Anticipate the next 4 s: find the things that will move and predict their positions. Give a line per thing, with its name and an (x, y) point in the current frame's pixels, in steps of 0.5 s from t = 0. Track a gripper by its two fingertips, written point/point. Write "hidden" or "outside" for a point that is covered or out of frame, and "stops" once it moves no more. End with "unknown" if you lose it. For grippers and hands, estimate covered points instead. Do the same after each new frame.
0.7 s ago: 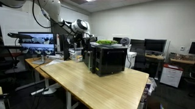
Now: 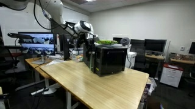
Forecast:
gripper: (93, 57)/(89, 61) (94, 56)/(90, 61) (94, 56)/(90, 61) (93, 55)/(89, 60) (93, 54)/(90, 60) (94, 54)/(93, 60) (94, 53)/(93, 60) (94, 53)/(93, 60) (91, 47)/(90, 55)

